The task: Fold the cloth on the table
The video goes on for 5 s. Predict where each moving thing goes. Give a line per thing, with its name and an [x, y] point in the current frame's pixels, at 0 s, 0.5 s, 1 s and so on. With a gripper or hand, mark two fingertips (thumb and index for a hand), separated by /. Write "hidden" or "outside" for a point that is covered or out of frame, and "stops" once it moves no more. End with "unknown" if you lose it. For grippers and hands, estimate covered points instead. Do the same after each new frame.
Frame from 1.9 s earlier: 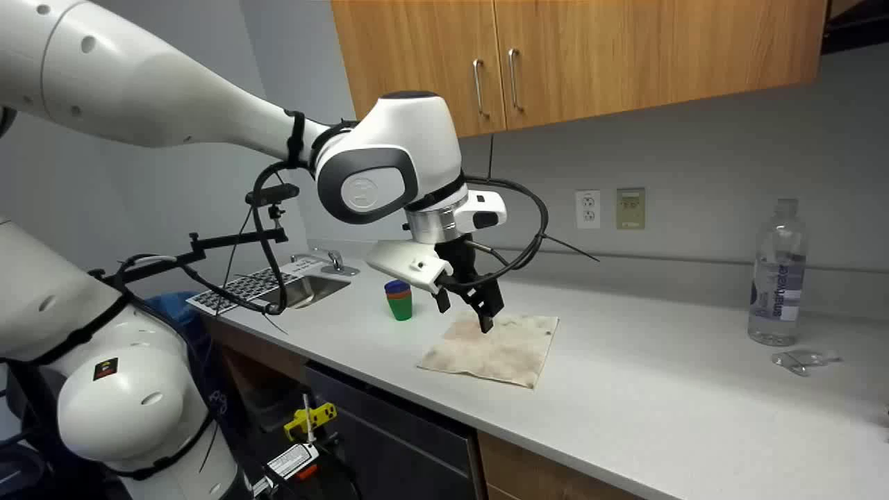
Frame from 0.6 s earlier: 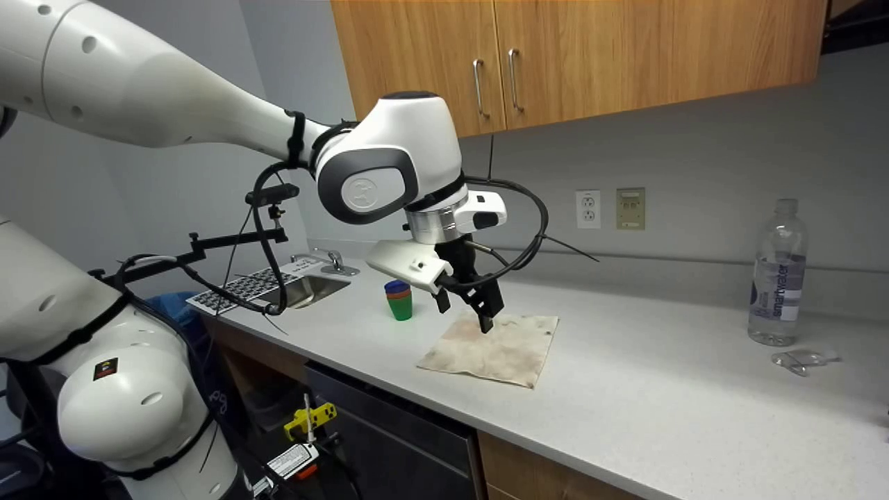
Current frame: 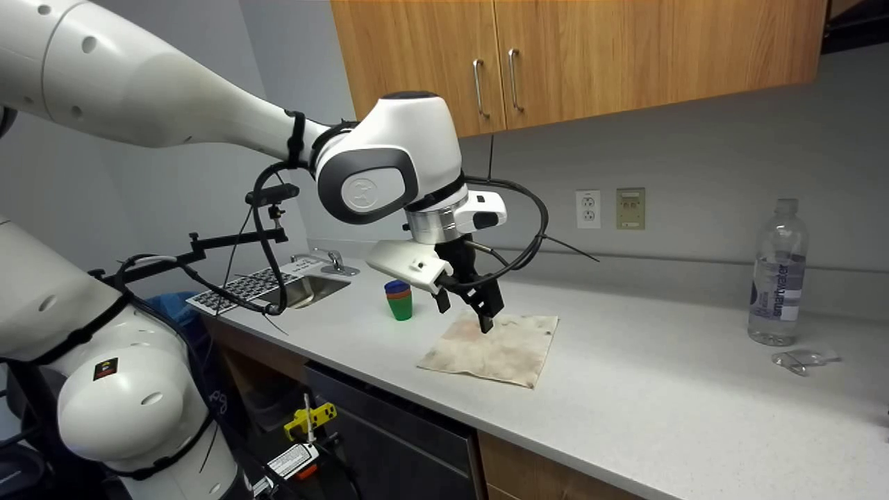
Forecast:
operator's hand: outside outside outside outside outside outside outside [11, 421]/[36, 425] [20, 419]/[42, 430] [31, 420]/[49, 435] [37, 423]/[53, 436]
gripper: [487, 329]/[448, 312] [483, 331]/[444, 315] [477, 336]/[439, 322] [475, 338]/[438, 323] [480, 352]/[446, 333] [498, 367]/[470, 342] [498, 369]/[470, 344] [501, 370]/[478, 341] [510, 383]/[490, 352] [522, 386]/[502, 355] [526, 396]/[505, 364]

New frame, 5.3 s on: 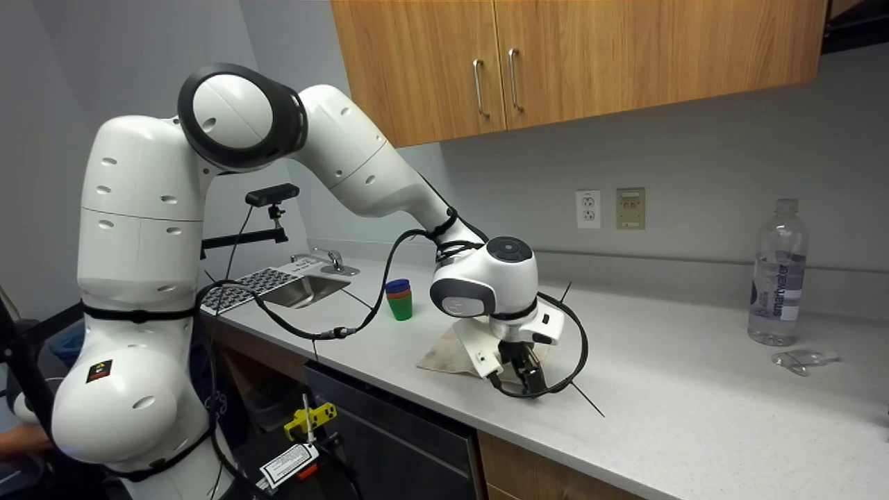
operator's hand: [42, 425]/[56, 436] [39, 416]/[53, 426] [29, 392]/[48, 398] [12, 374]/[27, 382] [12, 332]/[31, 338] [41, 317]/[63, 320] [60, 310]/[84, 306] [57, 292]/[87, 279] [58, 285]/[88, 272] [59, 281]/[93, 265] [37, 275]/[70, 260]
gripper: [527, 396]/[507, 365] [526, 386]/[507, 361] [521, 374]/[514, 367] [525, 374]/[523, 373] [518, 351]/[516, 350] [494, 333]/[492, 332] [491, 336]/[489, 336] [483, 333]/[481, 333] [475, 324]/[473, 324] [481, 317]/[476, 318] [487, 317]/[465, 318]

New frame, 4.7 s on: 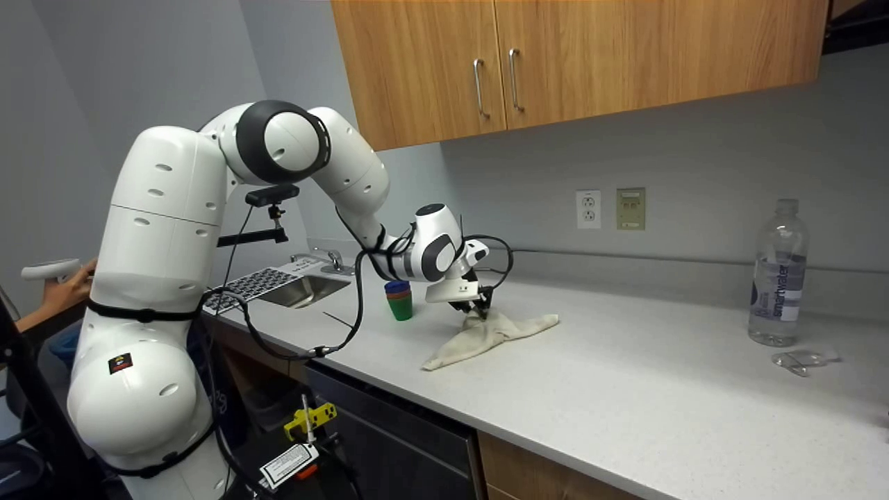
stained beige cloth: [486, 337] [486, 337] [486, 337] [486, 337] [486, 337] [486, 337] [486, 337] [486, 337] [487, 337] [481, 343] [465, 356]
operator's hand: [58, 279]/[94, 261] [26, 273]/[58, 259] outside outside outside outside outside [14, 315]/[33, 321] outside outside outside
gripper: [484, 316]/[473, 317] [486, 319]/[458, 320] [473, 317]/[444, 317] [458, 326]/[428, 323] [450, 364]/[421, 354] [444, 372]/[416, 360] [443, 372]/[415, 361] [449, 371]/[423, 362] [450, 363]/[440, 361] [444, 375]/[442, 375] [420, 390]/[419, 390]

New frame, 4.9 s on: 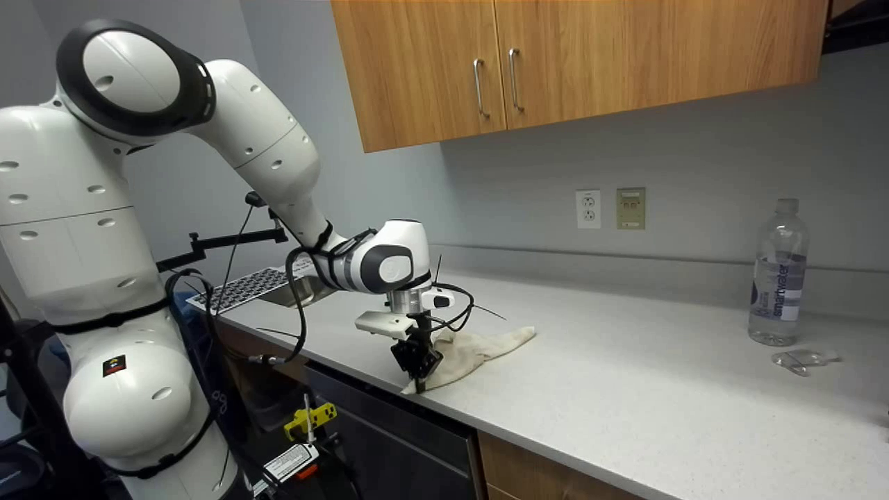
stained beige cloth: [464, 357] [471, 349] [478, 342] stops
operator's hand: outside outside [25, 315]/[51, 317] [31, 315]/[57, 316] [35, 312]/[62, 310] [29, 303]/[60, 294] [9, 275]/[34, 266] outside outside outside outside
gripper: [421, 391]/[420, 391] [431, 364]/[430, 364] [462, 326]/[461, 326] [487, 323]/[486, 323] [497, 323]/[493, 323] [507, 318]/[485, 322] [510, 313]/[479, 318] [498, 326]/[467, 326] stops

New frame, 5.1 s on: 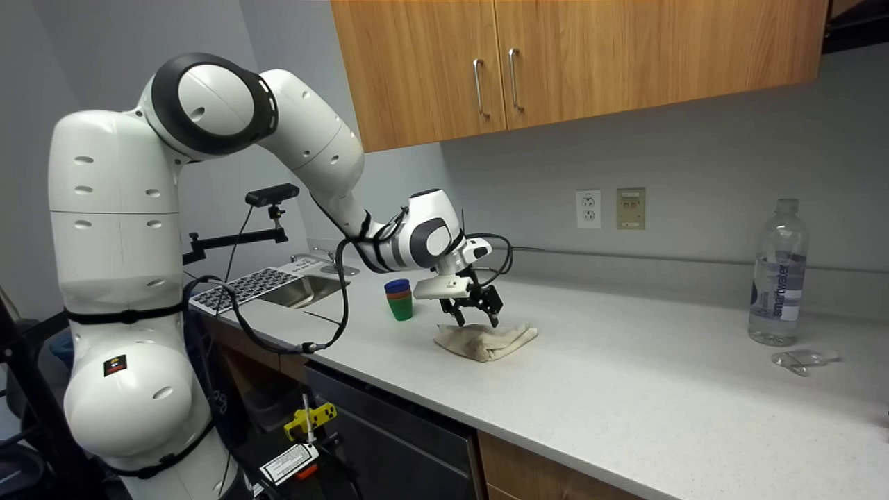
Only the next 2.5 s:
gripper: [495, 325]/[464, 325] [483, 306]/[451, 308] stops

